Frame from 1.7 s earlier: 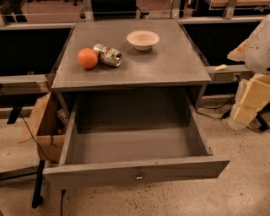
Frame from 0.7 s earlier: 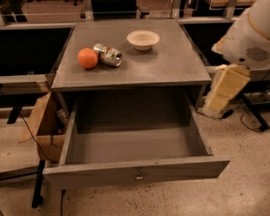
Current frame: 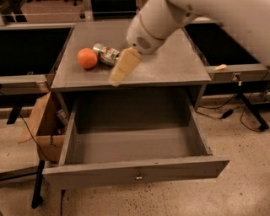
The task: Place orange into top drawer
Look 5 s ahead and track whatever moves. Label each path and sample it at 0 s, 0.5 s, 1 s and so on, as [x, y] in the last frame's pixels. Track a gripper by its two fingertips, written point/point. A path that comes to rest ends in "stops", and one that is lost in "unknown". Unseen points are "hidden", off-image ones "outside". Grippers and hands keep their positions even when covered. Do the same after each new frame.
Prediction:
robot gripper with yellow fingers: [113, 84]/[129, 36] [93, 78]/[110, 35] [85, 76]/[101, 35] [83, 75]/[99, 36] [82, 74]/[96, 37] [80, 74]/[93, 39] [75, 76]/[88, 42] [70, 77]/[83, 43] [71, 74]/[84, 41] [72, 70]/[86, 39] [74, 68]/[87, 40]

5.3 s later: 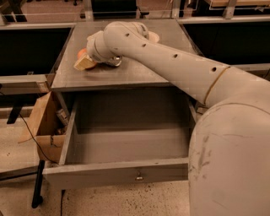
orange: [88, 58] [88, 58] [87, 59] [85, 59] [85, 54] [90, 47] [104, 38] [102, 43] [102, 45] [104, 56] [118, 89]
robot gripper with yellow fingers: [77, 67]/[89, 41] [77, 68]/[87, 45] [77, 69]/[86, 48] [76, 67]/[84, 49] [77, 63]/[84, 44] [83, 56]/[89, 35] [97, 49]/[102, 26] [95, 54]/[99, 30] [95, 57]/[99, 33] [96, 68]/[100, 42] [110, 102]/[114, 74]

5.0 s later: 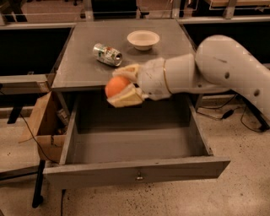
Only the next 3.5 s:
orange: [118, 89] [123, 103] [128, 117] [131, 127] [130, 127] [129, 127] [129, 127] [129, 130]
robot gripper with yellow fingers: [110, 102]/[114, 74] [115, 115]/[120, 90] [120, 128]/[125, 106] [124, 136]/[129, 116] [122, 135]/[128, 116] [121, 135]/[128, 116] stops

